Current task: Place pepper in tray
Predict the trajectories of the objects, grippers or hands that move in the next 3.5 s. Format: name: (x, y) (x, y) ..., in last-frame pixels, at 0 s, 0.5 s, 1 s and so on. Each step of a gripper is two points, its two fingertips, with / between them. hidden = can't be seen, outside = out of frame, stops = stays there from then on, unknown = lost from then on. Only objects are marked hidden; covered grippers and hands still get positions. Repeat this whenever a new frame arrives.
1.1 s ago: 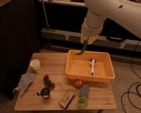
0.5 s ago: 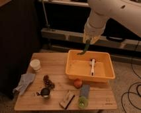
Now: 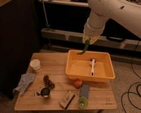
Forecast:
green chili pepper: (85, 48) (86, 49) (85, 52) (83, 57) (82, 59) (81, 59) (80, 60) (79, 65)
robot's right gripper: (88, 43)/(89, 43) (88, 44)/(90, 44) (87, 48)/(88, 48) (85, 53)/(86, 53) (83, 55)/(84, 55) (82, 56)/(83, 56) (77, 56)/(87, 57) (75, 56)/(88, 58)

